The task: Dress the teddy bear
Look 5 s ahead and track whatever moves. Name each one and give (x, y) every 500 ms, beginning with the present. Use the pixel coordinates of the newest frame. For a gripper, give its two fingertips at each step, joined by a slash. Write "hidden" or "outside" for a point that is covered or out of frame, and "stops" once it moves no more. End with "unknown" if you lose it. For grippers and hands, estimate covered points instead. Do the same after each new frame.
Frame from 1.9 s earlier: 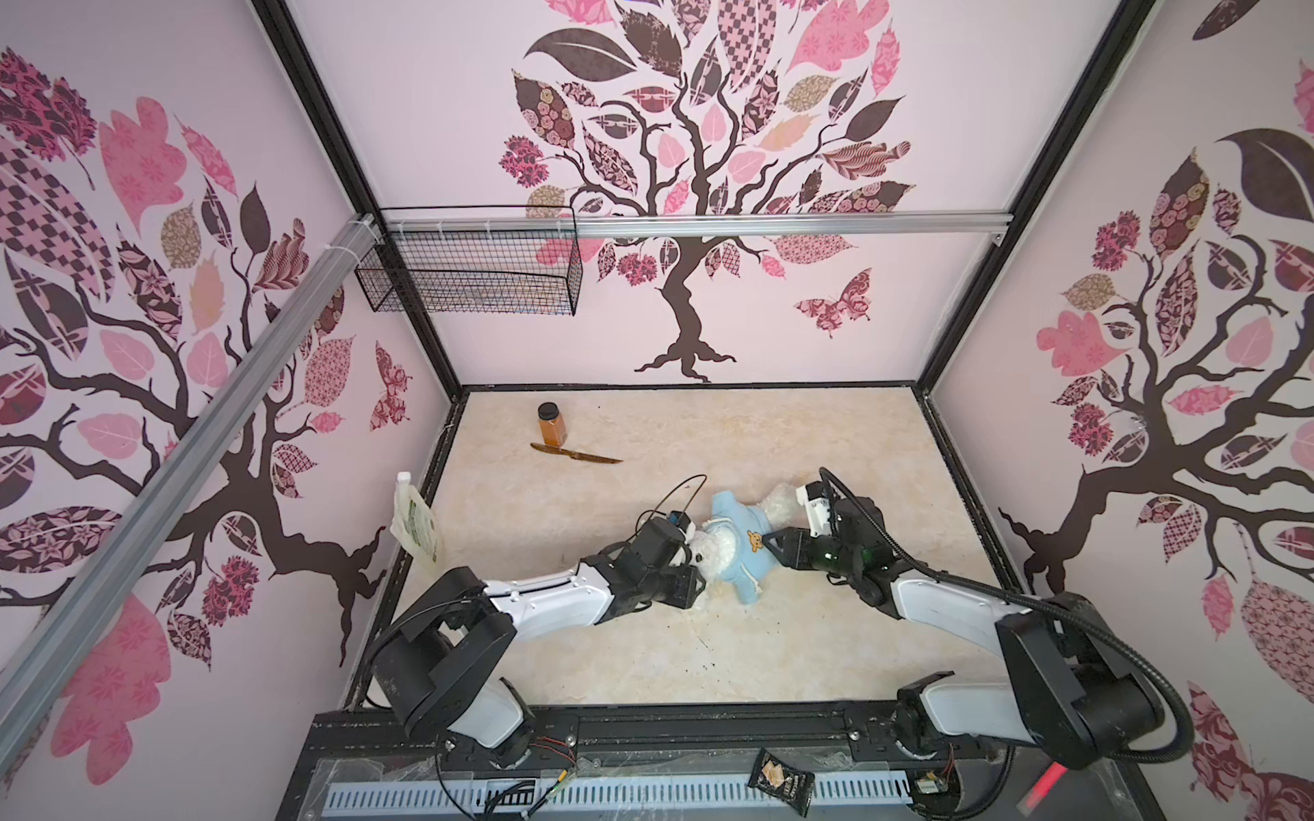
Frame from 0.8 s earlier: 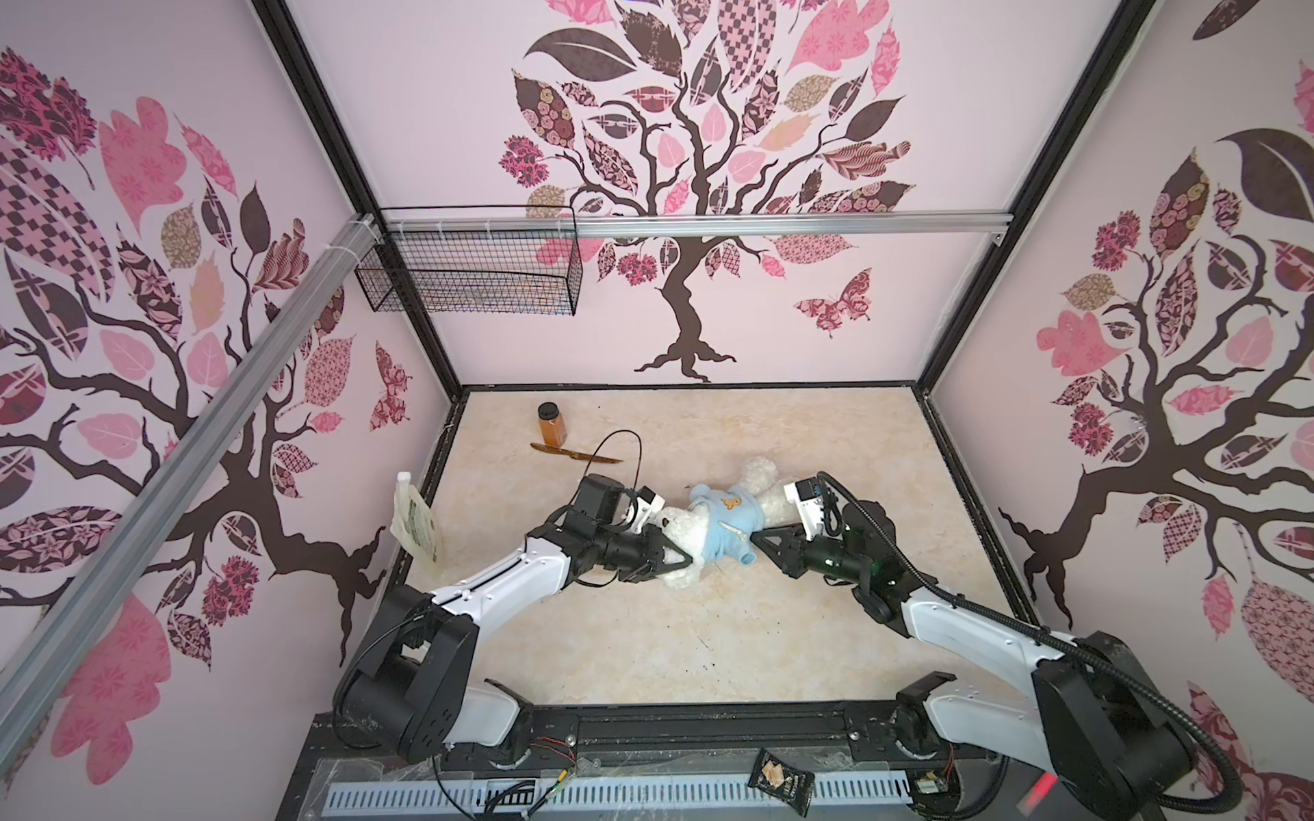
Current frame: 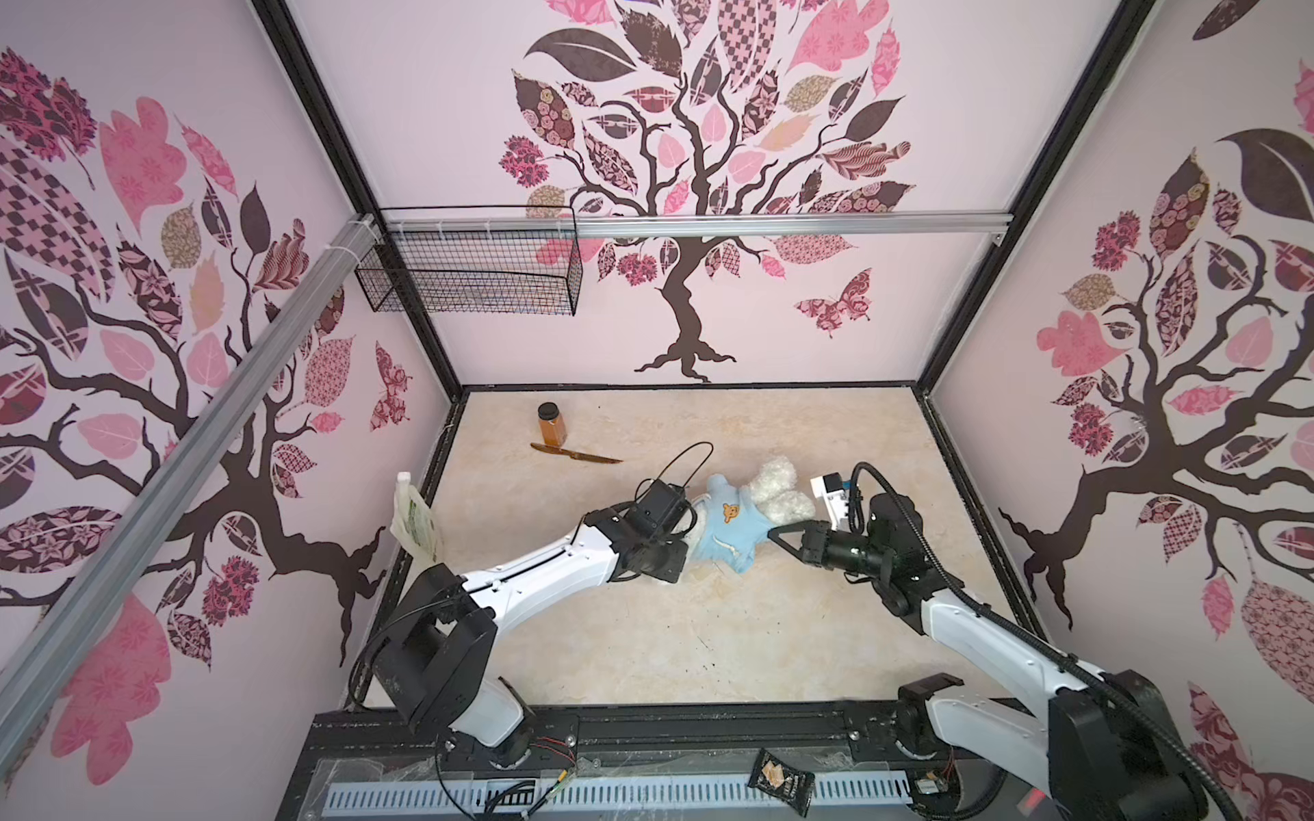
white teddy bear: (731, 525) (732, 527) (733, 530) (734, 540) (738, 540) (751, 539) (757, 549) (732, 532) (708, 517) (699, 524) (692, 525)
light blue shirt: (729, 525) (733, 528) (738, 532) (743, 542) (745, 541) (758, 538) (764, 548) (738, 532) (717, 516) (706, 523) (695, 527)
robot's left gripper: (662, 558)/(669, 560) (667, 554)/(673, 558) (679, 566)/(686, 568) (678, 575)/(684, 577) (679, 576)/(685, 578) (711, 579)/(716, 585) (696, 579)/(702, 584) (670, 556)/(691, 563) (636, 530)/(682, 538) (610, 529)/(656, 528) (639, 574)/(683, 579)
robot's right gripper: (770, 531)/(771, 531) (780, 512)/(781, 513) (769, 530)/(775, 533) (771, 539)/(782, 540) (762, 530)/(762, 530) (805, 503)/(805, 504) (808, 515)/(814, 522) (797, 520)/(810, 524) (792, 534)/(805, 539) (760, 527)/(775, 530) (736, 584)/(749, 583)

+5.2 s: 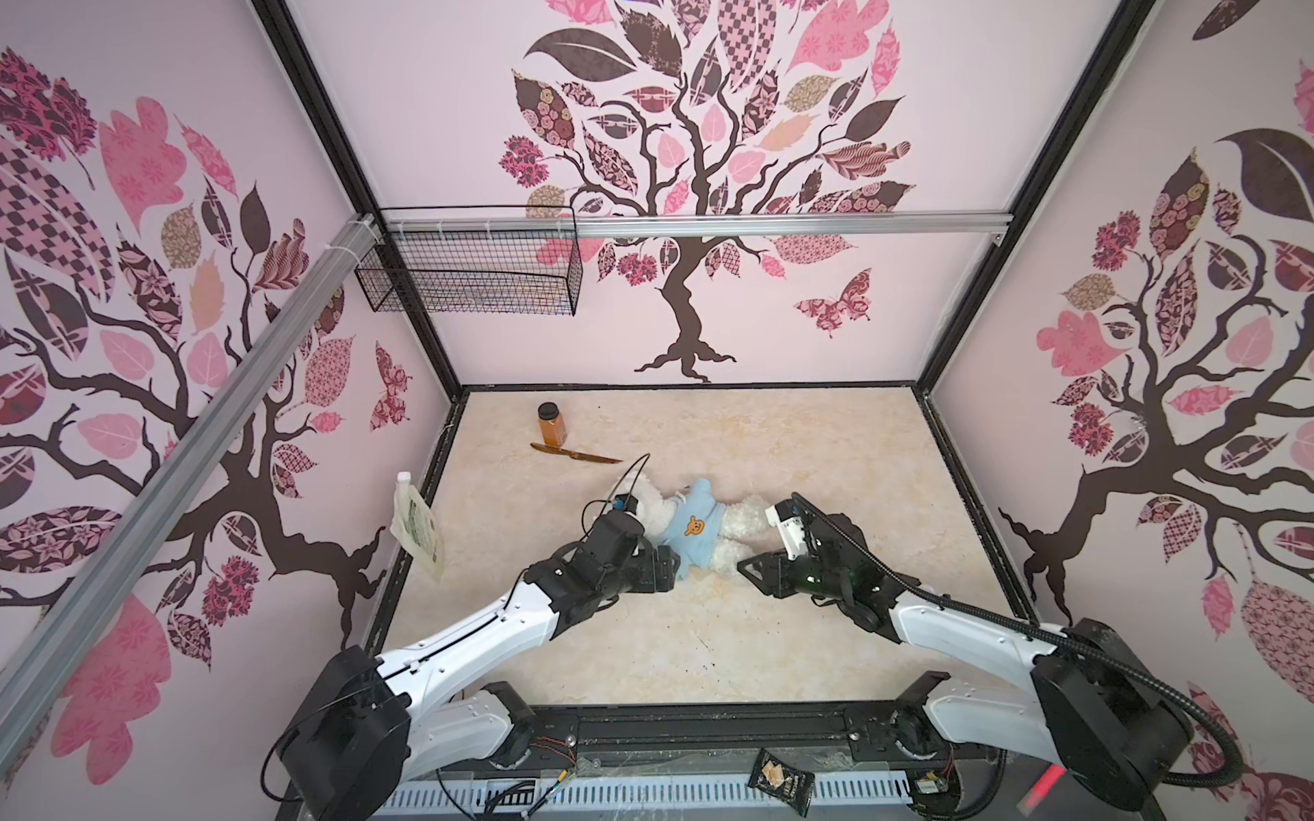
white teddy bear: (690, 523) (690, 526) (689, 529) (688, 534) (686, 540) (695, 541) (704, 542) (708, 542) stops
light blue shirt: (692, 527) (687, 525) (684, 525) (685, 535) (686, 544) (692, 544) (699, 544) (702, 546) stops
robot's left gripper: (637, 561)/(678, 561) (648, 554)/(685, 549) (636, 536)/(678, 537) (630, 536)/(675, 537) (594, 532)/(641, 529) (578, 540)/(621, 528) (626, 558)/(661, 548) (614, 566)/(651, 557) (607, 565)/(647, 558) (627, 545)/(665, 549) (666, 533)/(703, 565)
robot's right gripper: (737, 567)/(750, 563) (719, 592)/(730, 587) (705, 585)/(718, 566) (722, 500)/(743, 495) (707, 573)/(725, 557) (693, 544)/(716, 519) (694, 545)/(719, 519) (696, 559)/(715, 528) (697, 566)/(710, 536) (712, 553)/(713, 551) (712, 544)/(713, 543)

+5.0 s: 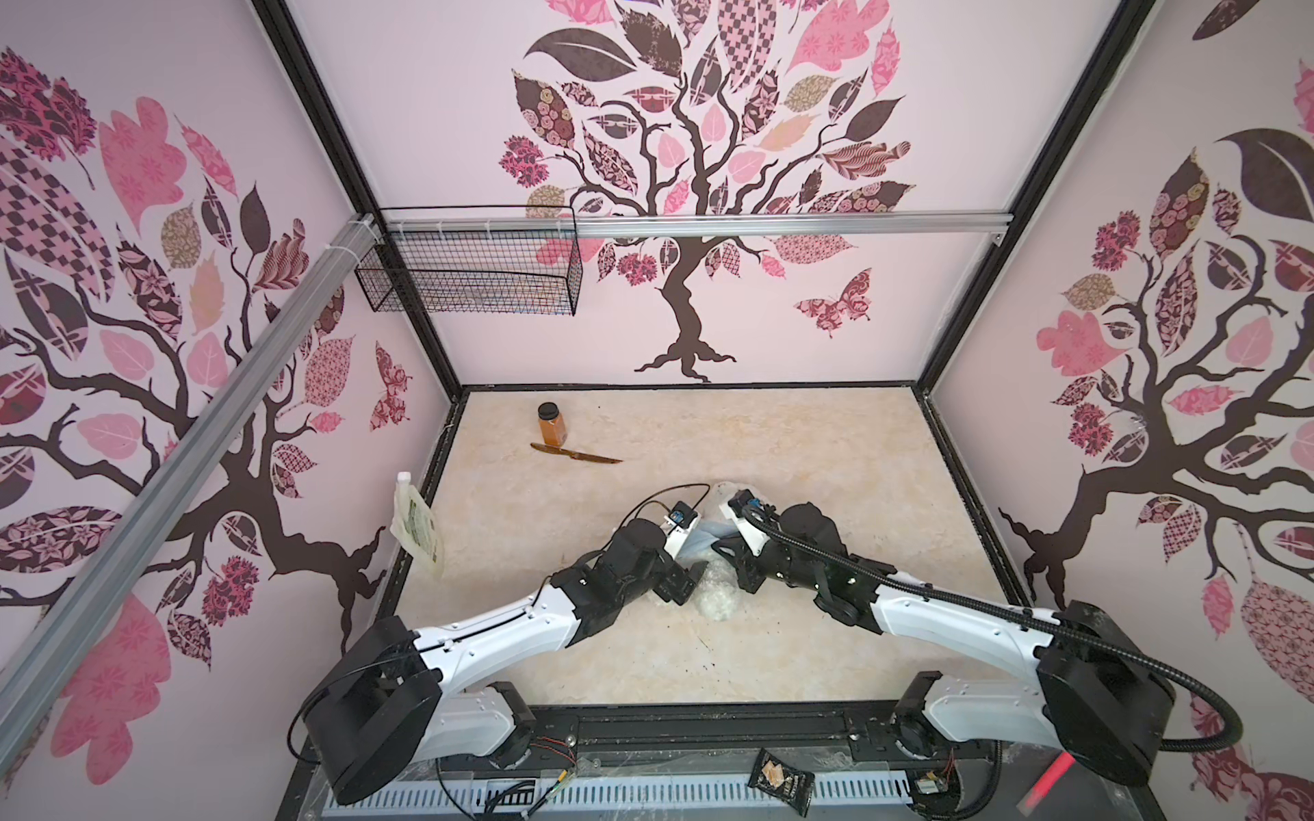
light blue shirt: (712, 542) (712, 535) (712, 521) (710, 530) (706, 539) (703, 549) (704, 553) (702, 554) (720, 550) (719, 554) (714, 570)
robot's left gripper: (667, 531)/(705, 564) (670, 527)/(708, 548) (676, 518)/(704, 522) (677, 531)/(696, 525) (670, 549)/(697, 538) (649, 552)/(689, 556) (611, 556)/(649, 548) (628, 562)/(648, 558) (641, 552)/(661, 550) (635, 551)/(656, 549) (633, 539)/(656, 545)
robot's right gripper: (712, 545)/(713, 543) (711, 555)/(712, 554) (714, 553)/(715, 552) (721, 559)/(722, 558) (729, 565)/(730, 563) (729, 569)/(731, 567) (715, 577)/(730, 558) (710, 565)/(718, 555) (738, 563)/(764, 546) (715, 594)/(751, 566) (733, 571)/(740, 566)

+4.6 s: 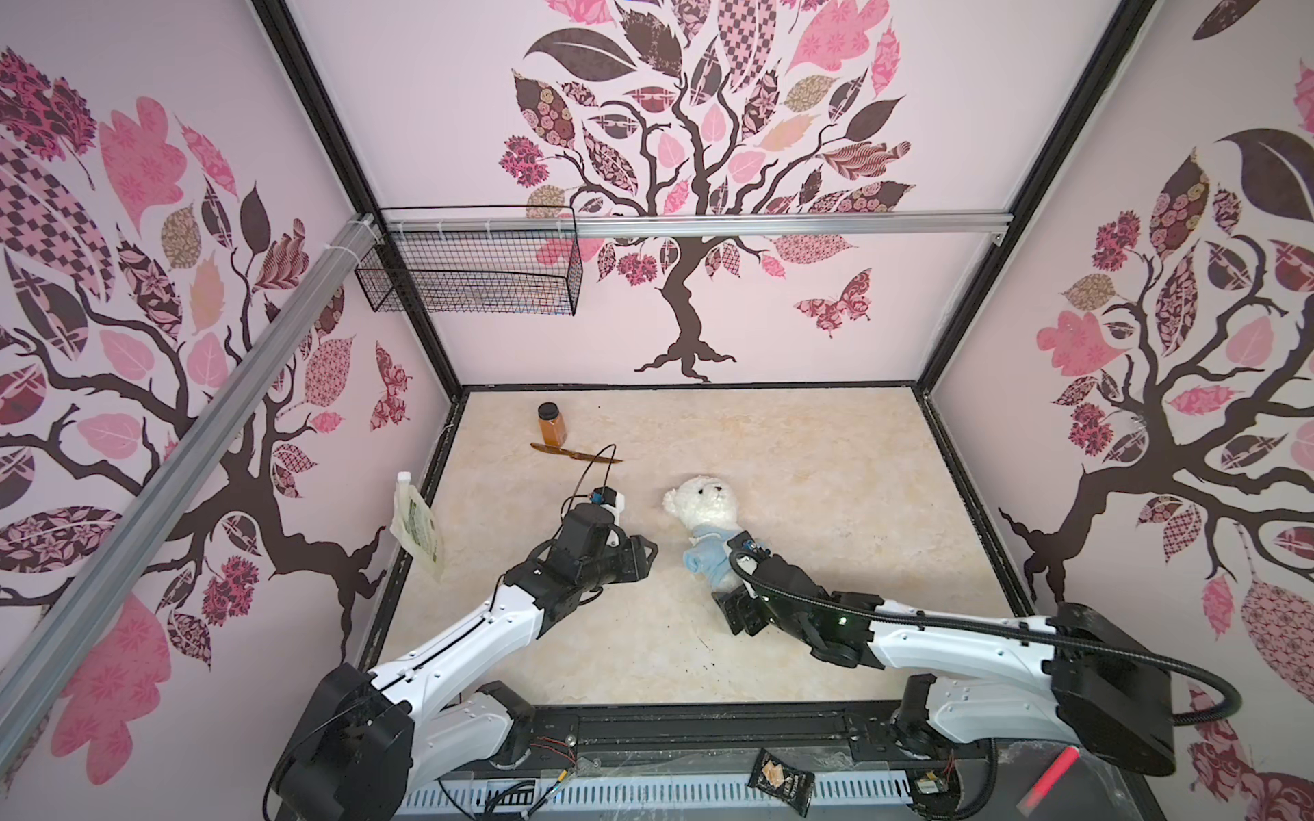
white teddy bear: (721, 550) (709, 565) (698, 580) (692, 579) (688, 577) (680, 564) (682, 569) stops
light blue shirt: (719, 554) (713, 572) (707, 590) (700, 589) (694, 585) (686, 571) (688, 575) (692, 581) stops
robot's left gripper: (634, 551)/(656, 549) (640, 537)/(663, 548) (674, 541)/(679, 596) (703, 563)/(696, 605) (695, 560)/(696, 569) (688, 549)/(690, 555) (688, 559)/(690, 564) (676, 553)/(682, 576) (688, 565)/(688, 567) (690, 568)/(691, 571) (693, 550)/(695, 562)
robot's right gripper: (714, 595)/(749, 569) (733, 575)/(738, 572) (720, 607)/(721, 603) (716, 611)/(717, 607) (712, 597)/(726, 568) (697, 609)/(717, 562) (699, 583)/(705, 570) (712, 591)/(715, 584) stops

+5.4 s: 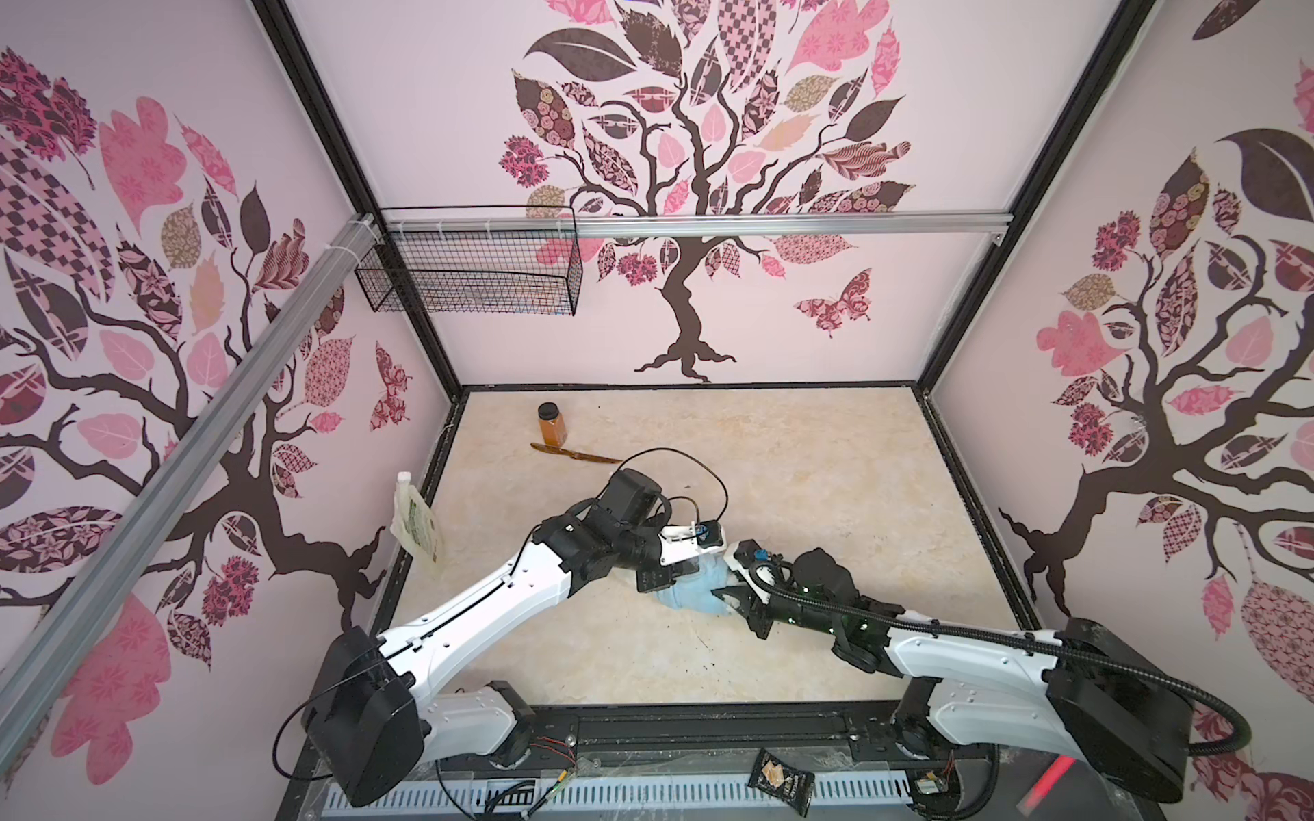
robot's right gripper: (712, 591)/(715, 584) (711, 593)/(714, 586) (709, 593)/(712, 587) (722, 572)/(726, 567) (725, 568)/(728, 562) (722, 569)/(725, 563) (724, 583)/(726, 578) stops

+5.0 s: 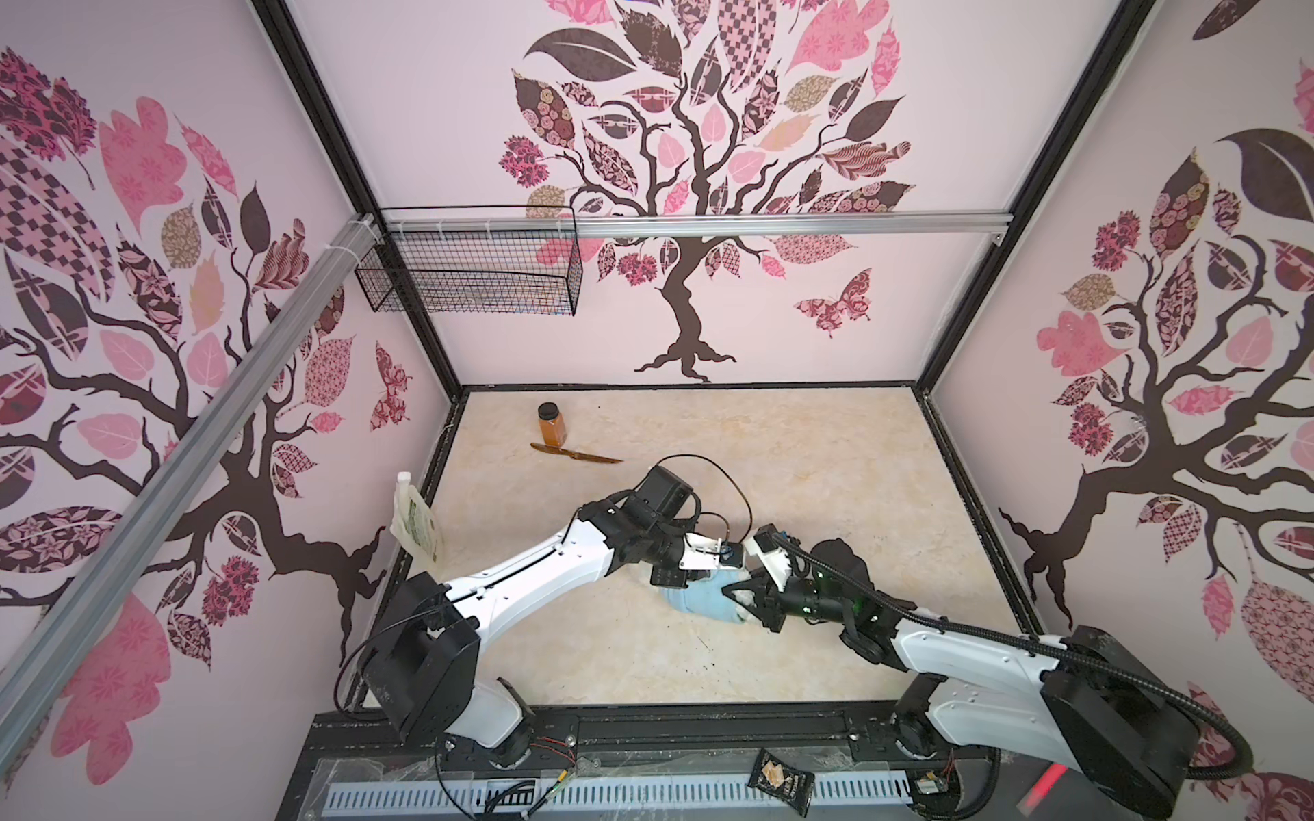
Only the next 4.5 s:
light blue shirt: (706, 589) (706, 571) (698, 562) (700, 566) (702, 571) (704, 575) (703, 575) (702, 575) (702, 575) (705, 586)
robot's left gripper: (709, 561)/(707, 576) (707, 544)/(707, 546) (684, 540)/(684, 542) (671, 524)/(671, 525) (666, 545)/(674, 561) (698, 545)/(698, 556) (701, 542)/(700, 551) (703, 539)/(702, 547) (696, 538)/(694, 551) (697, 550)/(695, 566)
robot's right gripper: (722, 590)/(724, 585) (728, 578)/(731, 573) (731, 565)/(734, 560) (724, 556)/(727, 551) (727, 570)/(730, 565) (721, 581)/(724, 576) stops

